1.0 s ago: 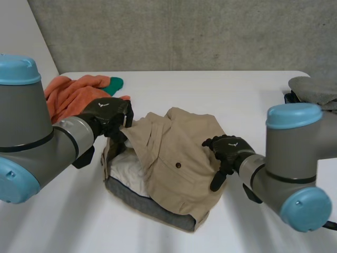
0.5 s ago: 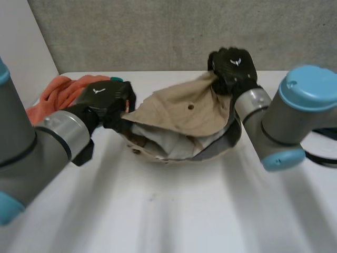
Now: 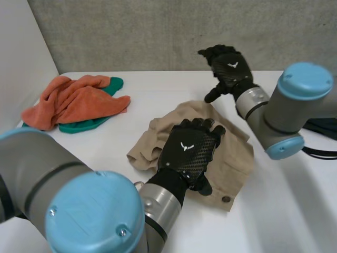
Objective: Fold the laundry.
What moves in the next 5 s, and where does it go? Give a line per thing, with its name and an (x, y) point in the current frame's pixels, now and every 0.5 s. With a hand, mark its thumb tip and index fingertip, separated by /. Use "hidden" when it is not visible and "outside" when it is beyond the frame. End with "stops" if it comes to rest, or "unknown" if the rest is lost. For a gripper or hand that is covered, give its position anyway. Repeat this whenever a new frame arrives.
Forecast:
khaki shorts: (194, 154) (194, 161) (194, 162) (189, 137) (181, 136) (171, 141) (169, 140) (178, 156) (193, 125) (194, 121) (193, 131)
left robot hand: (207, 192)/(222, 130) (157, 136)/(173, 80) (147, 165)/(159, 152) (133, 117)/(139, 100) (135, 149)/(144, 119) (140, 201)/(154, 156) (139, 188)/(149, 163) (122, 156)/(126, 146) (98, 73)/(98, 66) (120, 122)/(122, 107) (151, 170)/(153, 147)
right robot hand: (207, 100)/(200, 52) (244, 146)/(240, 100) (227, 189)/(224, 174) (245, 107)/(239, 93) (251, 127)/(236, 103) (253, 172)/(228, 135) (242, 165)/(229, 144) (259, 153)/(250, 141) (258, 85)/(253, 71) (245, 82)/(240, 66) (220, 101)/(211, 79)

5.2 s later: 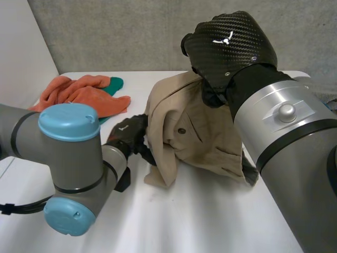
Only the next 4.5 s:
khaki shorts: (194, 132) (190, 137) (183, 68) (178, 91) (174, 142) (179, 163) (183, 183) (181, 186) (178, 185) (178, 183)
left robot hand: (157, 164)/(158, 138) (122, 123)/(125, 108) outside outside (121, 198)/(130, 179) (123, 187)/(133, 168) (125, 177)/(137, 156) (116, 175)/(126, 158) (109, 194)/(121, 169) (109, 242)/(133, 191)
right robot hand: (208, 100)/(197, 75) (249, 113)/(239, 94) outside outside (247, 174)/(233, 156) (258, 193)/(239, 172) (269, 212)/(244, 189) (271, 216)/(242, 190) (268, 212)/(241, 187) (264, 203)/(241, 182)

